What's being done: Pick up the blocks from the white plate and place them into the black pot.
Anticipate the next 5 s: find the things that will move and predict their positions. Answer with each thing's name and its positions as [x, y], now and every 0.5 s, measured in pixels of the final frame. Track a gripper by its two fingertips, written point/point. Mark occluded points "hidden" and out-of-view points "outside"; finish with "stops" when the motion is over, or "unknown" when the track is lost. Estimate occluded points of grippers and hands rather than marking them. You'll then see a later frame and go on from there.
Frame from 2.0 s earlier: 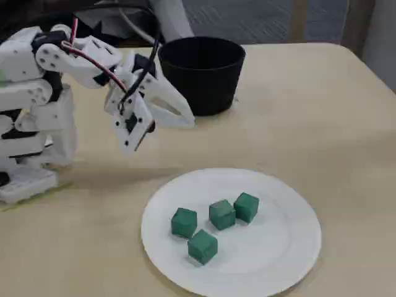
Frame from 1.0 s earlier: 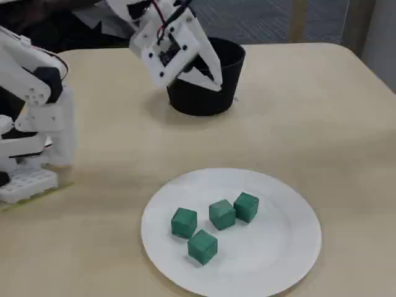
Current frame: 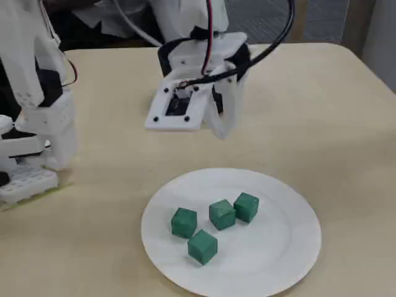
green block: [246, 207] [246, 207] [246, 207] [246, 207] [246, 207] [248, 209] [261, 210] [307, 103] [242, 37] [212, 37] hidden
gripper: [225, 139]/[225, 139] [223, 164]/[251, 170] [232, 189]/[267, 198] [228, 195]/[268, 209] [231, 197]/[272, 210] [236, 205]/[270, 217] [252, 209]/[266, 214] [301, 110]/[316, 105] [240, 24]/[248, 14] [205, 46]/[212, 38] [202, 52]/[219, 34]

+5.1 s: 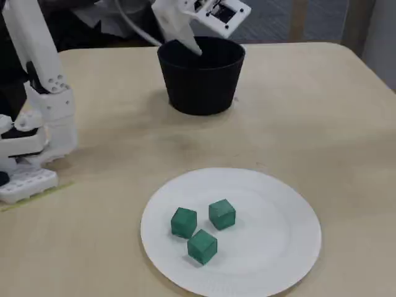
green block: [222, 215] [222, 215] [222, 215] [222, 215] [222, 215] [222, 215] [222, 215] [222, 216] [222, 217] [228, 156] [236, 79]
gripper: [203, 53]/[219, 35] [258, 74]/[258, 74] [266, 151]/[266, 151] [249, 196]/[249, 196] [214, 197]/[235, 214] [187, 188]/[212, 212] [205, 202]/[235, 225] [206, 203]/[236, 225] [217, 214]/[230, 224] [239, 210]/[251, 217] [311, 64]/[324, 54]

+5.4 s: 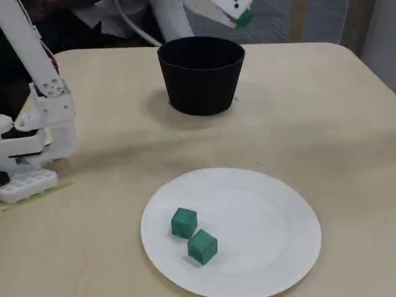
green block: [242, 17] [196, 33] hidden hidden hidden hidden hidden hidden hidden hidden hidden
gripper: [233, 25]/[241, 15] [191, 39]/[198, 30] [193, 47]/[212, 20] [245, 52]/[245, 52] [174, 180]/[174, 180] [178, 194]/[178, 194] [165, 204]/[205, 210] [170, 212]/[211, 221] [165, 219]/[206, 233] [189, 218]/[202, 222] [273, 70]/[284, 60]

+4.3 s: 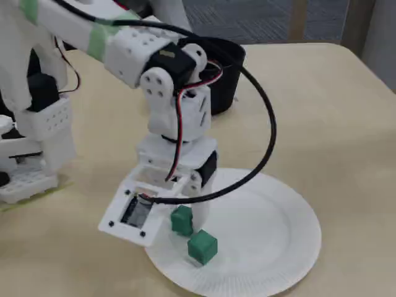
green block: [183, 220] hidden hidden hidden [212, 53] hidden hidden hidden hidden hidden hidden
gripper: [178, 224]/[192, 228] [261, 143]/[275, 137] [228, 26]/[236, 16] [196, 44]/[202, 35] [204, 50]/[218, 28] [221, 56]/[221, 56] [236, 154]/[236, 154] [188, 204]/[188, 204] [171, 221]/[171, 221] [174, 222]/[206, 241] [173, 223]/[209, 245]

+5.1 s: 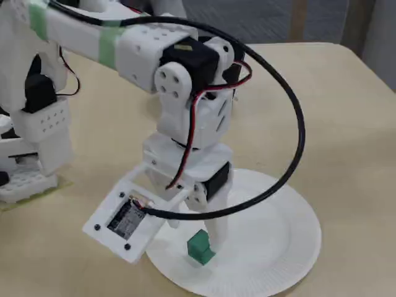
green block: [202, 247] [202, 247] [197, 244] [295, 95] [238, 1] hidden hidden hidden hidden hidden hidden
gripper: [171, 224]/[207, 247] [183, 235]/[218, 256] [181, 242]/[194, 251] [293, 131]/[310, 124] [239, 8]/outside [199, 20]/[205, 9] [198, 41]/[205, 32] [198, 44]/[210, 27] [207, 38]/[207, 38] [184, 99]/[184, 99] [171, 131]/[171, 131]

